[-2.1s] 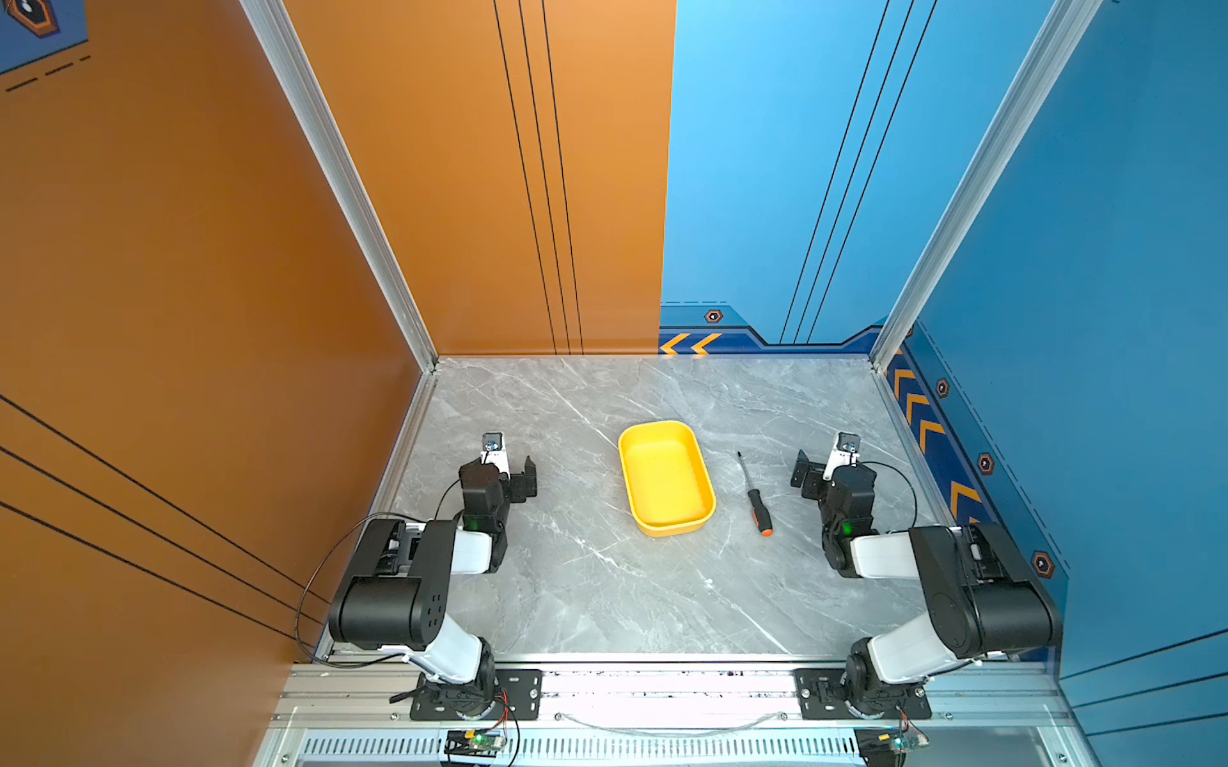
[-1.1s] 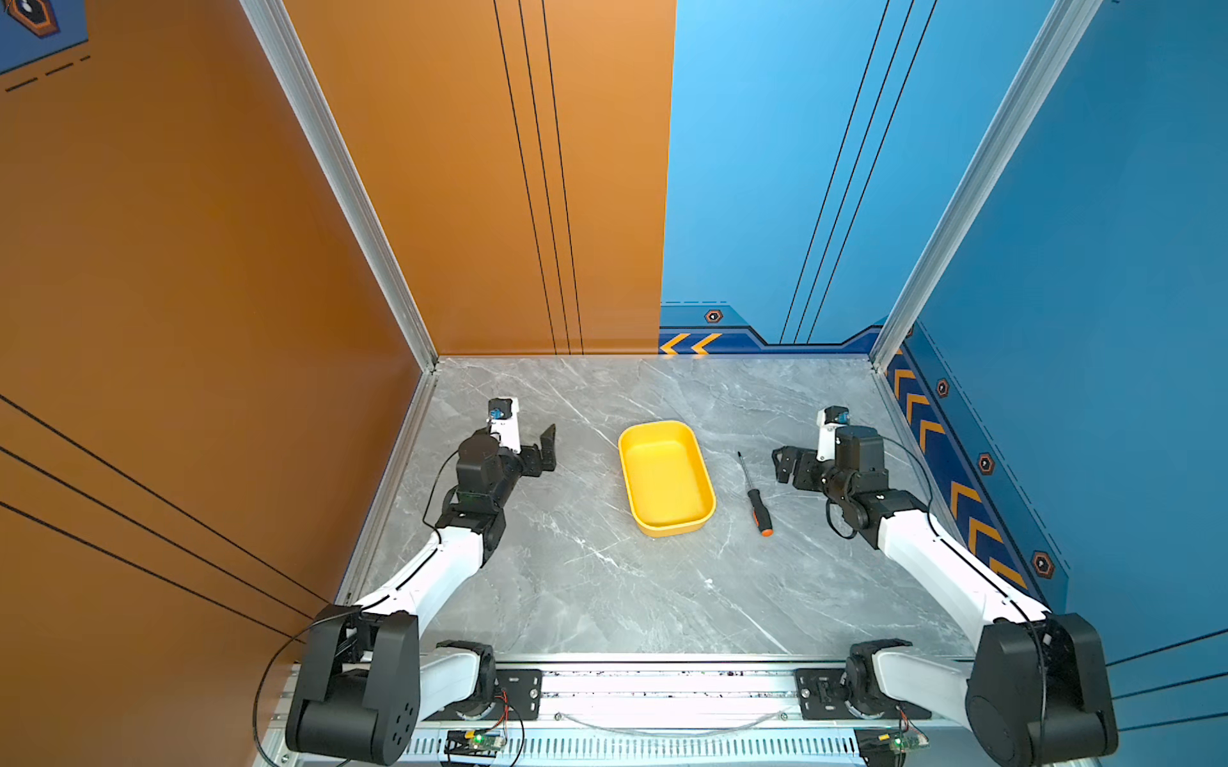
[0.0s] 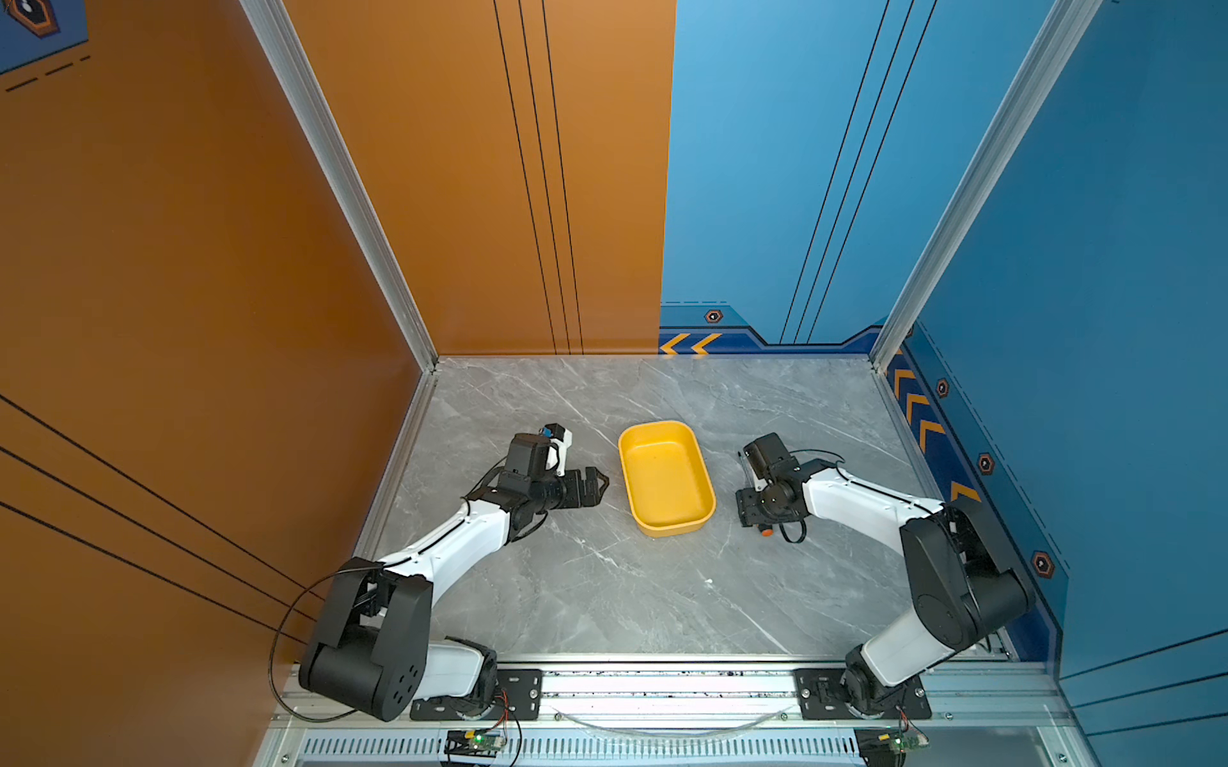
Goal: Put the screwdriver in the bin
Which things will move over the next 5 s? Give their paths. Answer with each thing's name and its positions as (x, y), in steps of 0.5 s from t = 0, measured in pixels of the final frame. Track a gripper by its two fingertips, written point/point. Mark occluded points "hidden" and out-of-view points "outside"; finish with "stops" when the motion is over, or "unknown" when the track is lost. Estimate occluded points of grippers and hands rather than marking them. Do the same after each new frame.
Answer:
black and orange screwdriver: (756, 499) (756, 499) (756, 497) (746, 480) (719, 461) (688, 469) (675, 476) hidden hidden hidden (675, 493)
right gripper: (741, 512)/(779, 510) (746, 513)/(774, 510) (750, 512)/(769, 509) (740, 494)/(757, 492) (712, 478)/(730, 476) (680, 489)/(698, 487) (667, 499)/(684, 497) (666, 504)/(683, 502) (666, 506)/(683, 504) (662, 506)/(688, 503) (662, 503)/(692, 499)

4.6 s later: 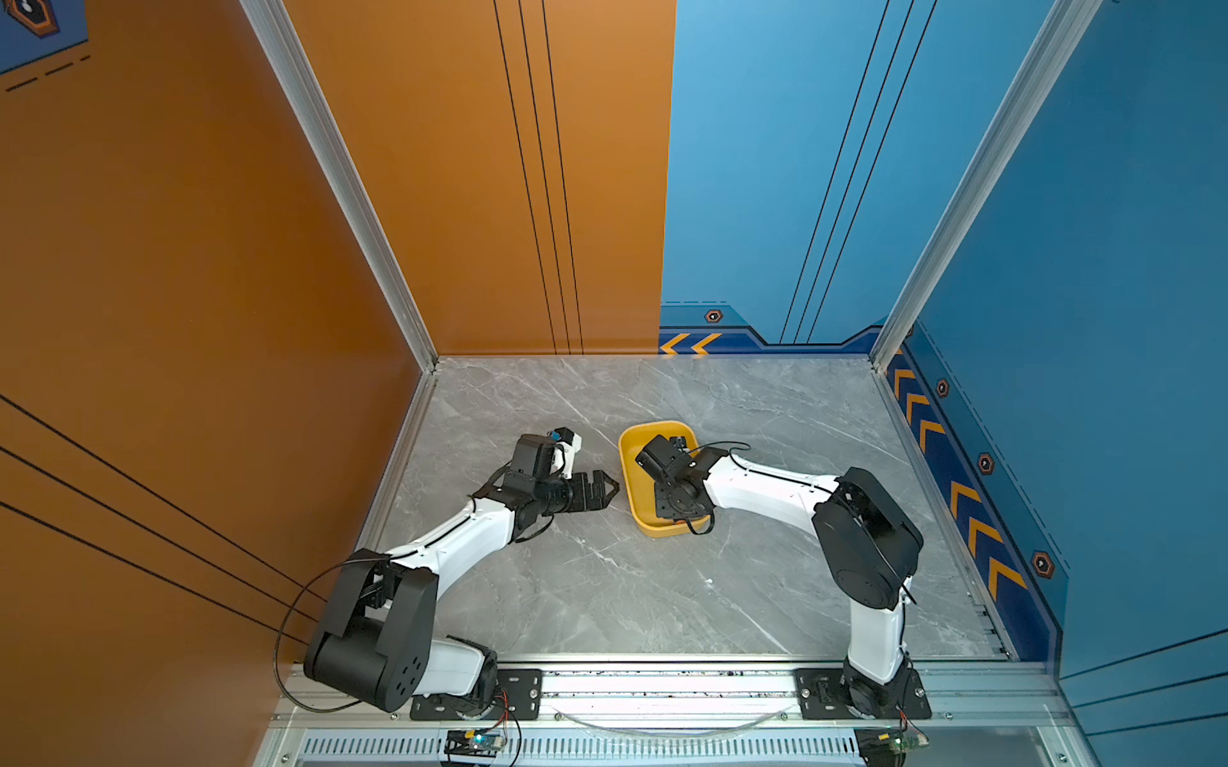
left gripper: (595, 470)/(620, 485) (595, 474)/(620, 489) (583, 466)/(610, 477) (519, 454)/(566, 463) (482, 461)/(531, 461) stops
right gripper: (662, 506)/(689, 502) (662, 502)/(693, 499) (723, 481)/(758, 470) (791, 476)/(837, 475) (810, 462)/(858, 469) (805, 459)/(853, 466) (799, 459)/(847, 467) stops

